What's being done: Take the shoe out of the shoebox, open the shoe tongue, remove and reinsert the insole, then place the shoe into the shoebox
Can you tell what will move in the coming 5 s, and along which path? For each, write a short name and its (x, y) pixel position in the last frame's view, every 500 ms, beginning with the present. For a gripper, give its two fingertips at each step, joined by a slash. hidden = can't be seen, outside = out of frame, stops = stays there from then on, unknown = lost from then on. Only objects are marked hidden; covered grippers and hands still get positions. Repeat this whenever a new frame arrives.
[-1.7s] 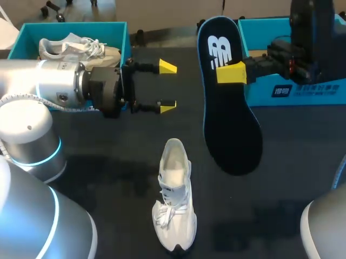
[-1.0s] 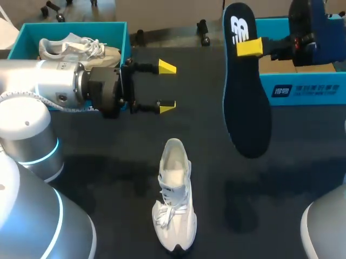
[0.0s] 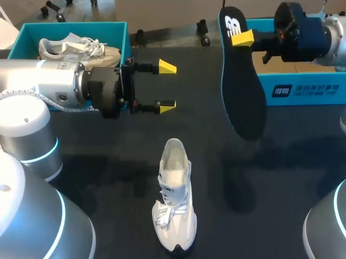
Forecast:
black and blue insole: (242, 76) (235, 84) (230, 84) (225, 82) (222, 80) (222, 80) (222, 80) (222, 80) (222, 79) (222, 78) (224, 76)
robot's left gripper: (175, 72)/(175, 103) (175, 73)/(175, 103) (176, 73)/(175, 103) (176, 73)/(175, 103) (176, 73)/(175, 104) (193, 72)/(192, 100) (205, 65)/(203, 88) (210, 69)/(208, 82) (212, 69)/(211, 80) (214, 69)/(214, 76) (215, 73)/(215, 75)
robot's right gripper: (232, 43)/(231, 43) (225, 53)/(225, 54) (224, 52)/(224, 53) (220, 48)/(220, 49) (211, 52)/(211, 53) stops

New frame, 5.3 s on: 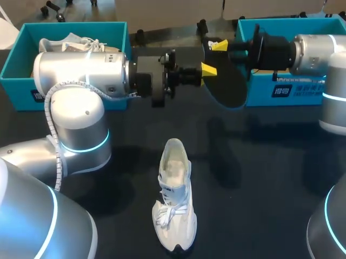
black and blue insole: (224, 74) (201, 85) (178, 95) (155, 105) (154, 106) (152, 104) (149, 98) (152, 97) (158, 97) (164, 98) (169, 98)
robot's left gripper: (216, 74)/(216, 76) (196, 80)/(195, 82) (162, 92)/(162, 94) (147, 100)/(147, 103) (145, 106)/(145, 108) (144, 102)/(144, 105) (144, 89)/(144, 90) (145, 86)/(145, 86) (153, 82)/(153, 81) (159, 84)/(159, 83) (161, 85)/(161, 84)
robot's right gripper: (211, 50)/(211, 54) (213, 46)/(210, 73) (212, 57)/(209, 87) stops

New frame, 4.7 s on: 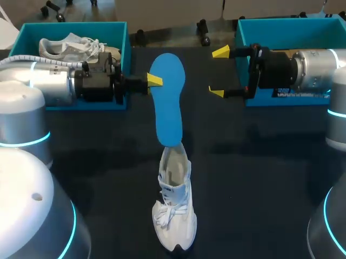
robot's right gripper: (212, 57)/(209, 87) (212, 57)/(209, 87) (208, 55)/(210, 85) (192, 39)/(207, 72) (181, 30)/(204, 60) (172, 32)/(203, 55) (166, 35)/(200, 52) (151, 45)/(189, 52) (144, 55)/(182, 55) (141, 61)/(179, 65) (159, 72)/(195, 80)

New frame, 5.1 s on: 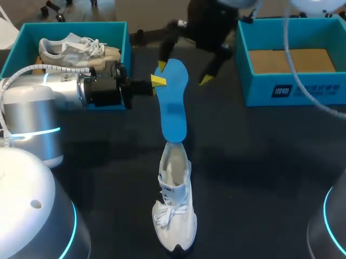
black and blue insole: (171, 99) (171, 99) (171, 99) (171, 99) (171, 99) (169, 93) (165, 79) (160, 65) (158, 60) (156, 67) (155, 76)
robot's left gripper: (165, 84)/(165, 82) (165, 84)/(165, 83) (165, 84)/(165, 83) (165, 84)/(165, 83) (165, 84)/(165, 83) (163, 76)/(163, 75) (158, 73)/(158, 73) (153, 65)/(153, 65) (153, 64)/(153, 66) (151, 72)/(151, 74) (148, 78)/(148, 80)
robot's right gripper: (162, 72)/(197, 82) (170, 68)/(199, 81) (193, 75)/(217, 87) (202, 78)/(214, 94) (207, 84)/(207, 102) stops

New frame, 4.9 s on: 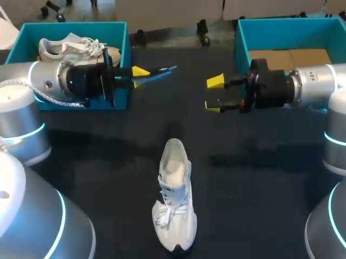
black and blue insole: (155, 75) (154, 80) (156, 86) (159, 93) (162, 99) (171, 103) (175, 102) stops
robot's left gripper: (149, 75)/(149, 78) (148, 82)/(148, 83) (151, 85)/(151, 86) (156, 93)/(156, 94) (156, 99)/(156, 100) (165, 103)/(165, 105) (169, 102)/(169, 103) stops
robot's right gripper: (207, 86)/(206, 104) (207, 86)/(206, 104) (207, 86)/(205, 104) (207, 86)/(205, 104) (207, 86)/(205, 104) (193, 95)/(193, 116) (185, 97)/(186, 119) (174, 99)/(179, 121) (172, 105)/(176, 119) (172, 110)/(176, 120) (172, 109)/(176, 117)

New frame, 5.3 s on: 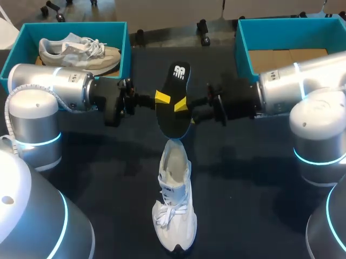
black and blue insole: (175, 101) (174, 101) (174, 101) (174, 102) (175, 103) (176, 104) (176, 104) (176, 106) stops
robot's left gripper: (169, 101)/(169, 102) (169, 101)/(169, 102) (169, 101)/(169, 102) (169, 101)/(169, 102) (169, 101)/(169, 102) (169, 101)/(168, 109) (159, 96)/(151, 117) (157, 94)/(149, 115) (159, 89)/(144, 112) (156, 90)/(137, 112) (159, 91)/(137, 113)
robot's right gripper: (175, 110)/(179, 117) (176, 111)/(179, 116) (175, 110)/(178, 114) (174, 112)/(177, 116) (175, 113)/(175, 114) (175, 113)/(176, 114) (176, 116)/(177, 117) (176, 115)/(176, 115) (178, 122)/(179, 122) (177, 125)/(178, 126) (177, 122)/(177, 122)

